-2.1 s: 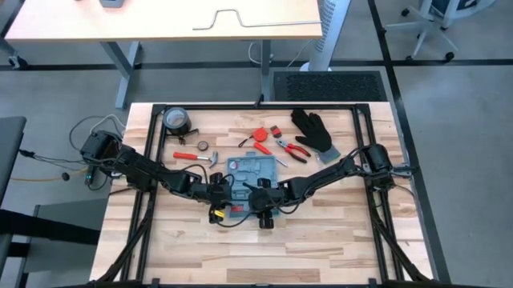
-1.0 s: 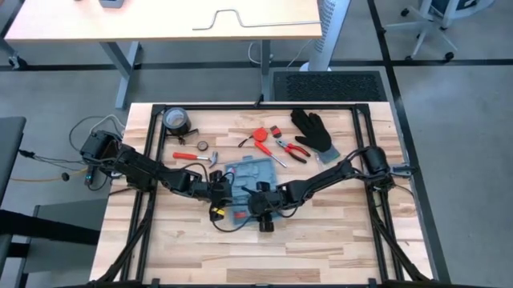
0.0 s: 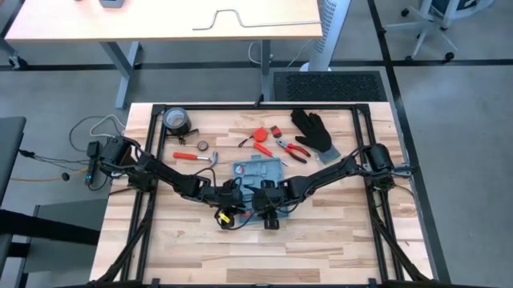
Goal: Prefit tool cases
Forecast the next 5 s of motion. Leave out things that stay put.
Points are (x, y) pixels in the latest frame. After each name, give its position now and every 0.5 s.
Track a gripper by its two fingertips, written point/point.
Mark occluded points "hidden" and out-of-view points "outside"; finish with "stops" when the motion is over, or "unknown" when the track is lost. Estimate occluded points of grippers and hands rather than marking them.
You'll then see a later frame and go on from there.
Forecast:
red bit holder: (245, 214) (245, 213) (245, 213) (245, 213) (242, 213) (236, 212) (232, 211) (231, 211) (230, 211) (233, 211) hidden
red bit holder: hidden hidden hidden hidden (259, 215) (254, 214) (250, 214) stops
left gripper: (243, 210)/(244, 204) (243, 210)/(244, 204) (243, 209)/(244, 203) (243, 209)/(244, 203) (241, 209)/(242, 203) (236, 207)/(237, 201) (231, 209)/(233, 202) (229, 212)/(231, 205) stops
right gripper: (254, 212)/(244, 186) (255, 212)/(245, 184) (255, 214)/(247, 186) (255, 214)/(249, 187) (255, 214)/(251, 189) (255, 212)/(254, 189) (251, 209)/(256, 186) (248, 204)/(256, 178) (249, 197)/(255, 170) (250, 200)/(255, 172) (251, 204)/(257, 179)

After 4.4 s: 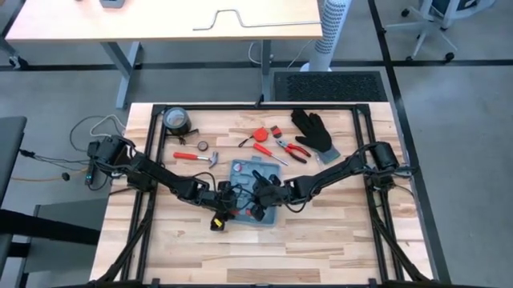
blue-grey tool case: (253, 194) (254, 193) (255, 191) (258, 195) (259, 200) (259, 204) stops
red bit holder: (233, 211) hidden hidden hidden hidden hidden (226, 178) hidden hidden hidden hidden
red bit holder: (252, 213) (251, 212) (250, 211) (250, 214) (251, 219) (252, 224) (252, 226) (254, 225) stops
left gripper: (232, 214)/(234, 208) (231, 213)/(232, 207) (230, 211)/(230, 206) (227, 208)/(228, 202) (224, 198)/(224, 192) (221, 187)/(222, 181) (225, 182)/(226, 176) (229, 186)/(230, 180) (233, 194)/(234, 187) (237, 201)/(238, 195) (242, 210)/(243, 204)
right gripper: (249, 199)/(254, 171) (251, 203)/(257, 177) (253, 207)/(259, 184) (253, 211)/(259, 188) (254, 216)/(261, 194) (256, 221)/(262, 199) (256, 222)/(262, 201) (257, 222)/(265, 201) (260, 221)/(268, 200) (263, 220)/(271, 203) (274, 223)/(276, 216)

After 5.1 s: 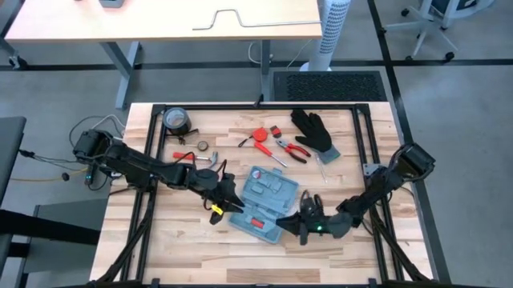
left gripper: (243, 212)/(244, 206) (243, 204)/(244, 198) (240, 200)/(241, 178) (236, 201)/(235, 155) (235, 205)/(237, 159) (235, 210)/(240, 166) (238, 208)/(240, 165) (240, 210)/(245, 168) (238, 215)/(245, 174) stops
right gripper: (276, 223)/(277, 219) (267, 218)/(269, 214) (262, 215)/(264, 211) (263, 218)/(264, 214) (263, 222)/(265, 217) (262, 224)/(264, 219) (259, 225)/(262, 218) (269, 233)/(271, 226) (269, 225)/(272, 209) (264, 222)/(266, 202) (259, 221)/(260, 198)

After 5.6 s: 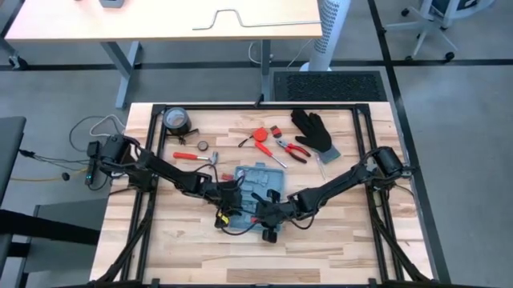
left gripper: (240, 214)/(244, 176) (245, 215)/(250, 178) (250, 215)/(255, 180) stops

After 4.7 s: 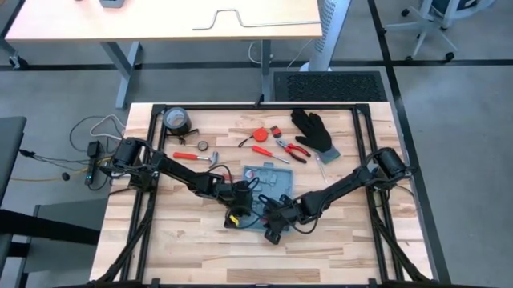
blue-grey tool case: (266, 199) (266, 199) (265, 198) (260, 204) (253, 212) (248, 205) (246, 198) (248, 194) stops
red bit holder: (265, 220) (265, 218) (264, 217) (265, 207) (252, 205) (244, 195) (246, 188) (249, 187) (249, 186) (250, 182) (250, 182)
left gripper: (252, 215)/(257, 182) (251, 215)/(257, 182) (250, 215)/(256, 182) (244, 220)/(251, 189) (236, 226)/(245, 196) (228, 215)/(237, 187) (229, 199)/(237, 172) (232, 195)/(239, 168) (233, 197)/(240, 169) (235, 193)/(242, 165) (235, 190)/(242, 162)
right gripper: (261, 219)/(261, 196) (261, 217)/(262, 193) (261, 215)/(263, 190) (269, 207)/(276, 176) (281, 198)/(292, 166) (272, 197)/(287, 164) (259, 192)/(269, 161) (253, 188)/(261, 157) (252, 186)/(262, 153) stops

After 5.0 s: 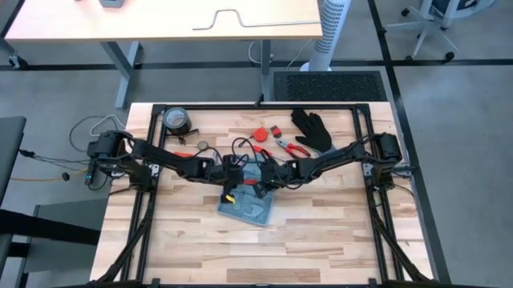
blue-grey tool case: (248, 190) (252, 194) (250, 198) (247, 201) (244, 203) (242, 204) stops
red bit holder: (250, 182) (251, 186) hidden hidden hidden hidden (245, 195) stops
left gripper: (235, 190)/(242, 162) (239, 193)/(244, 166) (240, 193)/(247, 166) (242, 194)/(249, 166) (242, 194)/(249, 166) (236, 195)/(240, 164) (231, 195)/(230, 161) (231, 196)/(230, 169) (229, 197)/(228, 175) (228, 198)/(226, 181) (228, 198)/(226, 181)
right gripper: (253, 182)/(262, 150) (253, 185)/(262, 151) (252, 187)/(261, 152) (251, 188)/(260, 153) (251, 190)/(259, 155) (253, 192)/(259, 161) (256, 193)/(260, 168) (254, 196)/(256, 175) (250, 197)/(251, 183) (246, 199)/(245, 190) (246, 199)/(245, 190)

